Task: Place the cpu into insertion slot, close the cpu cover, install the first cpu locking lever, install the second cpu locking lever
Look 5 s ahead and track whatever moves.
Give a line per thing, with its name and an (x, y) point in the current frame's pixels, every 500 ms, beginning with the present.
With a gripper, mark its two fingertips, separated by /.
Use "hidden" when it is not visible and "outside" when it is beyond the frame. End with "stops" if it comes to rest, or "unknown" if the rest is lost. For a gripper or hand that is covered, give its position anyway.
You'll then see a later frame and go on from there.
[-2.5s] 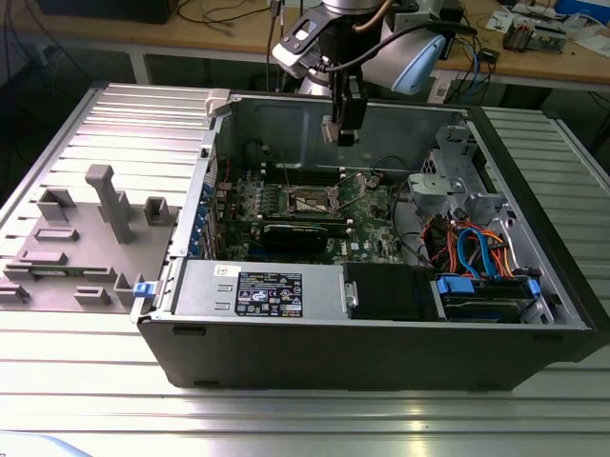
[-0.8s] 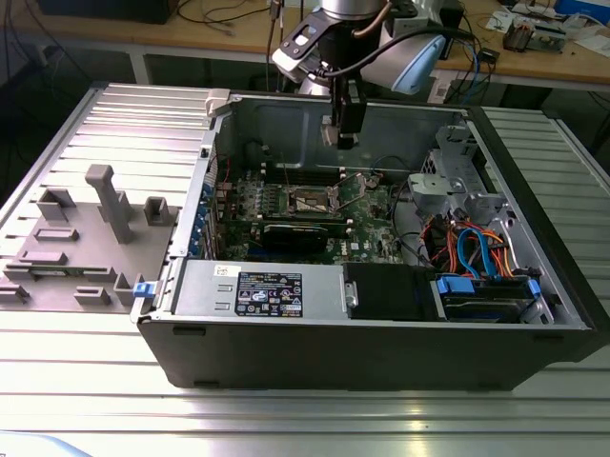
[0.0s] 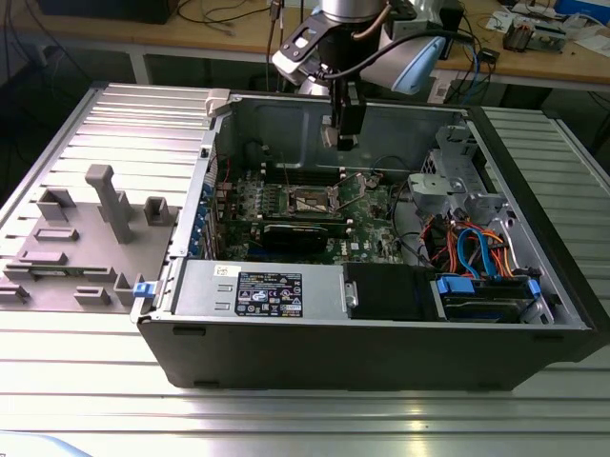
silver CPU chip: (338, 138) (338, 139) (338, 140) (337, 144) (336, 145) (336, 146) (336, 147) stops
gripper: (343, 148)/(339, 130) (343, 149)/(338, 131) (343, 150)/(338, 132) (341, 155)/(337, 136) (340, 157)/(337, 138) (340, 157)/(337, 138) (340, 157)/(337, 139) (340, 159)/(337, 141) stops

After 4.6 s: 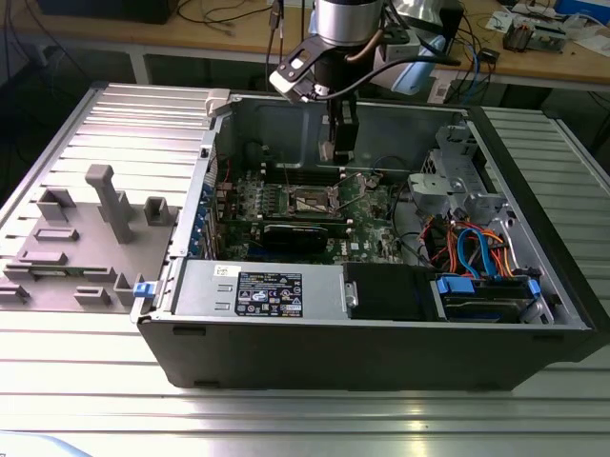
silver CPU chip: (335, 151) (335, 151) (335, 152) (335, 153) (335, 154) (334, 157) (331, 161) (326, 166) (321, 170) (318, 175) (317, 177)
gripper: (339, 162)/(336, 144) (339, 163)/(336, 145) (339, 163)/(336, 145) (339, 164)/(336, 145) (339, 165)/(336, 146) (338, 168)/(335, 149) (336, 173)/(333, 155) (328, 178)/(325, 159) (323, 182)/(321, 164) (321, 188)/(319, 169) (320, 189)/(318, 171)

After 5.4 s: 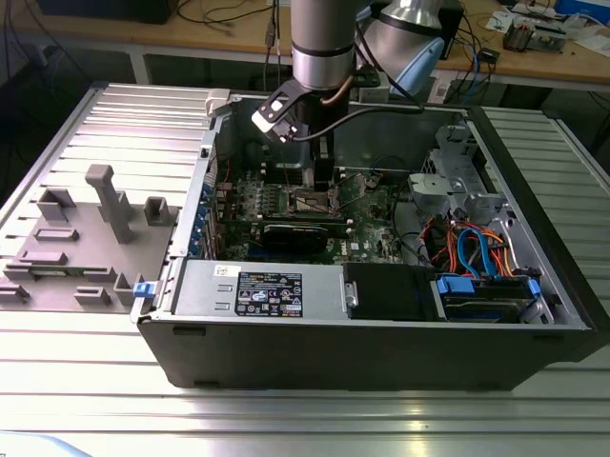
silver CPU chip: (317, 178) (317, 179) (316, 180) (316, 181) (316, 183) (314, 186) (314, 190) (312, 193) stops
gripper: (320, 189)/(318, 171) (320, 190)/(318, 172) (320, 190)/(318, 172) (320, 190)/(318, 172) (319, 194)/(317, 176) (317, 199)/(316, 181) (316, 203)/(315, 185) (315, 207)/(314, 189) (313, 209)/(312, 191) stops

